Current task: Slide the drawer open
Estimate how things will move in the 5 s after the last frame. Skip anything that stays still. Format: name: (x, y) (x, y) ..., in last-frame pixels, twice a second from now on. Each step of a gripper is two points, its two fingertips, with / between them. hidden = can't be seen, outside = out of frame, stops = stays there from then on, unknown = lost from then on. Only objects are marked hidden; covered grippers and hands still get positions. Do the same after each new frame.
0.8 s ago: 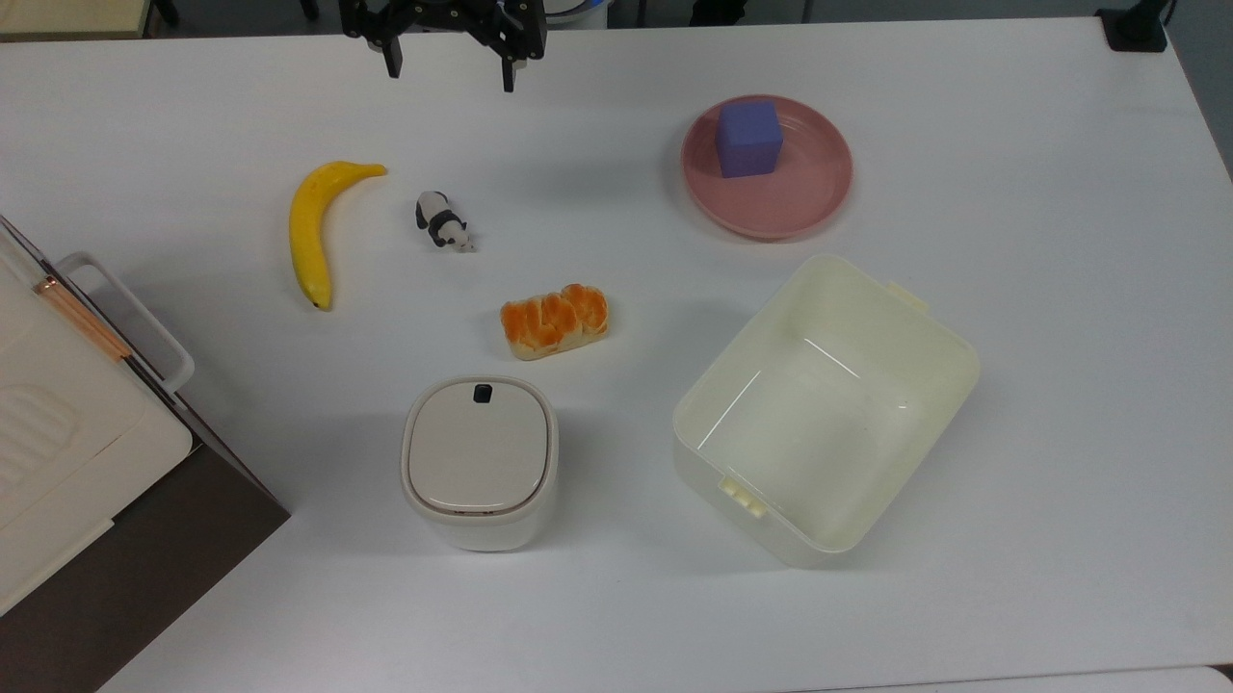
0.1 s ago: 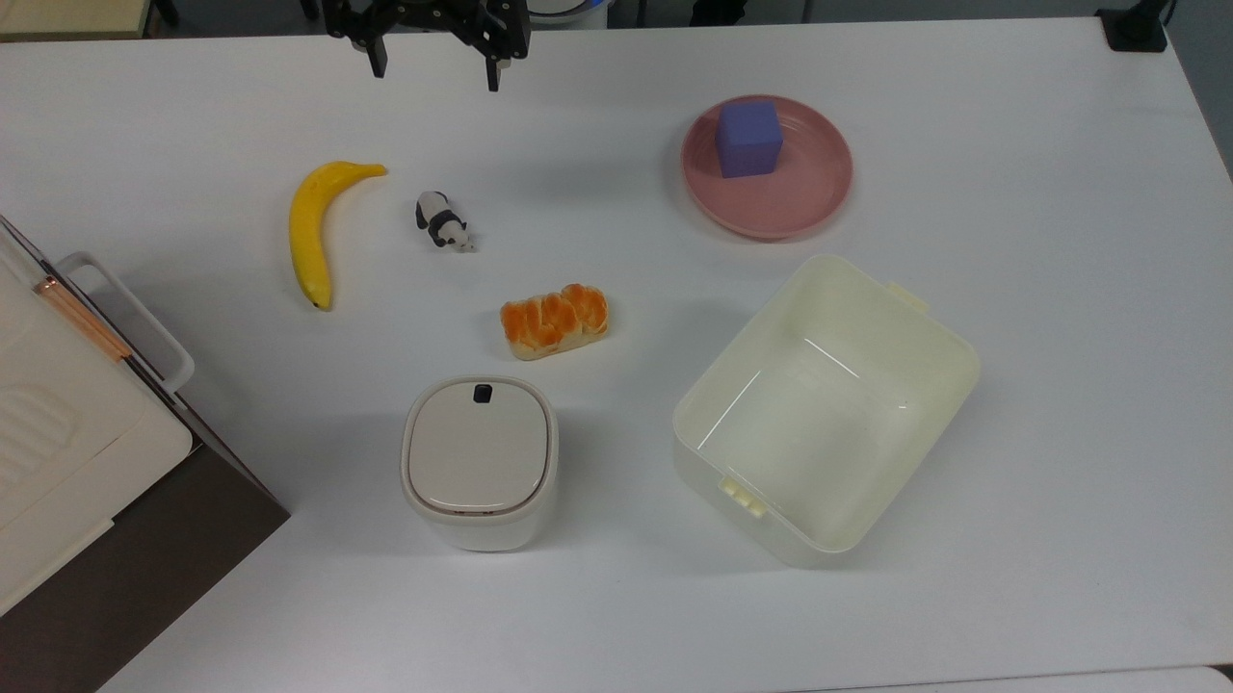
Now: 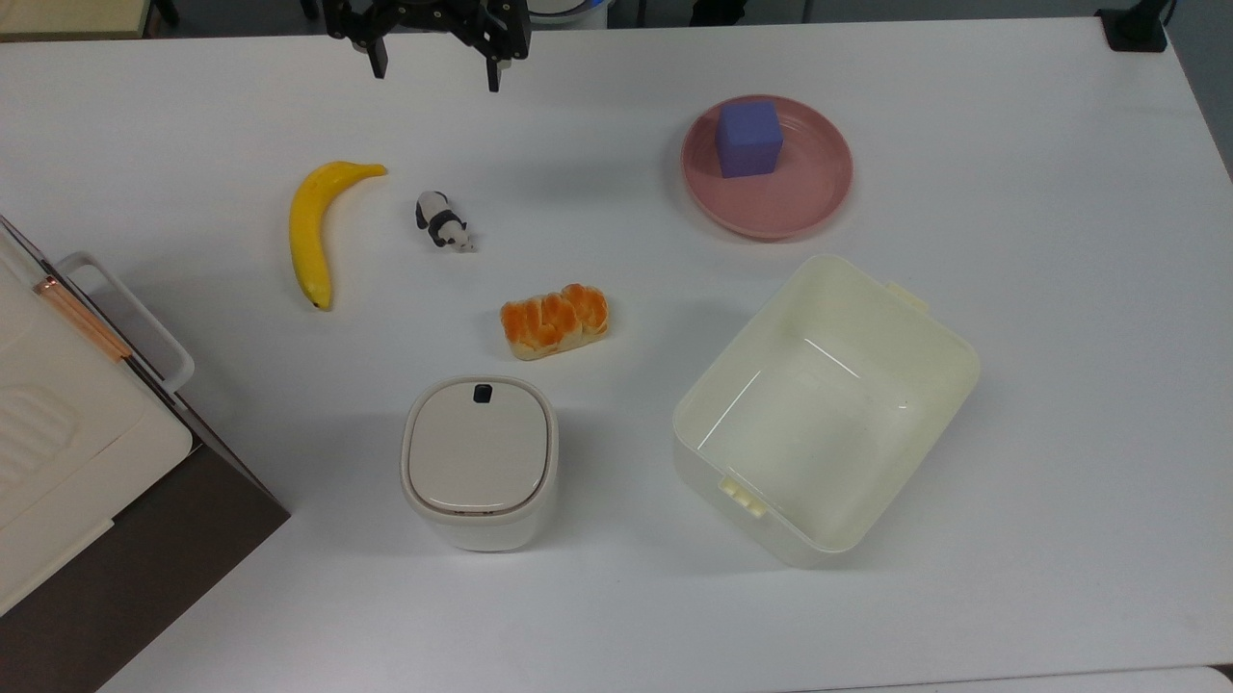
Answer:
gripper: (383, 71)/(487, 83) (375, 71)/(478, 84) (370, 76)/(475, 78) (384, 82)/(485, 61) (397, 99)/(477, 48) (308, 189)/(388, 155) (204, 271)/(289, 249) (148, 295)/(234, 281) (111, 310)/(180, 300) (124, 313)/(159, 307) (130, 312)/(144, 309)

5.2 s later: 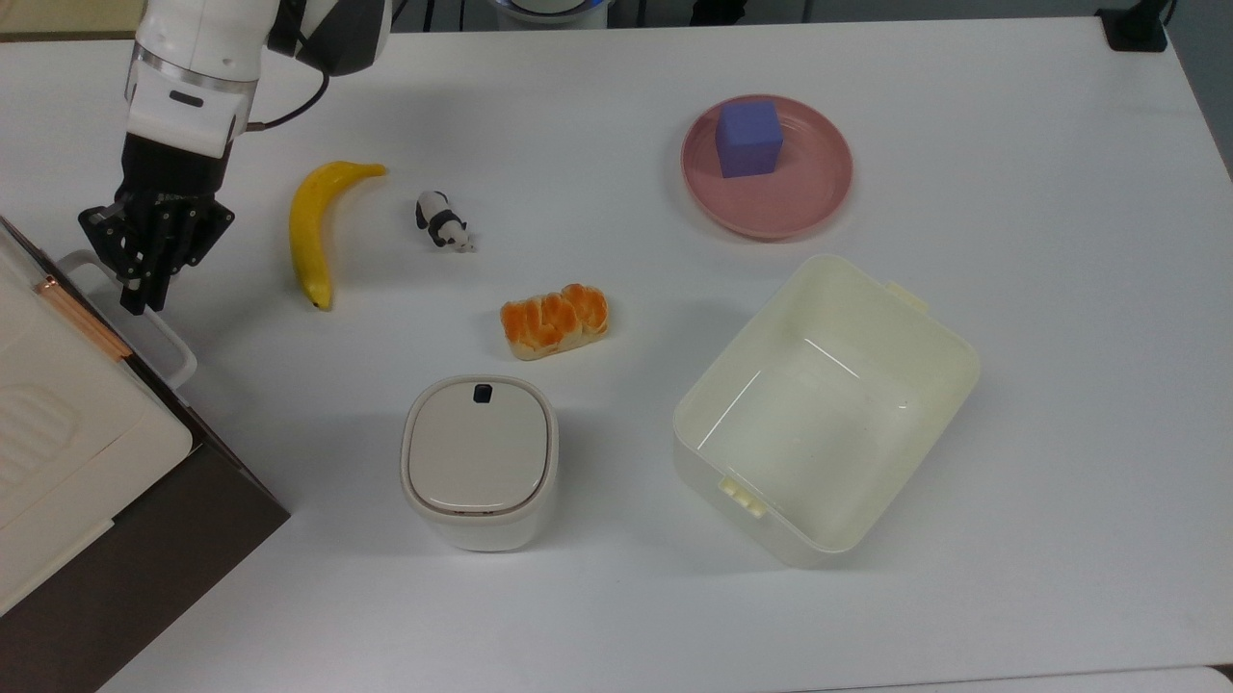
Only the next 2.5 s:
wooden drawer with white handle: (60, 375) (101, 341) (148, 304) stops
gripper: (131, 310)/(144, 308) (170, 278)/(183, 276) (222, 236)/(234, 234) (219, 232)/(256, 224) (297, 228)/(376, 214) (410, 150)/(505, 138)

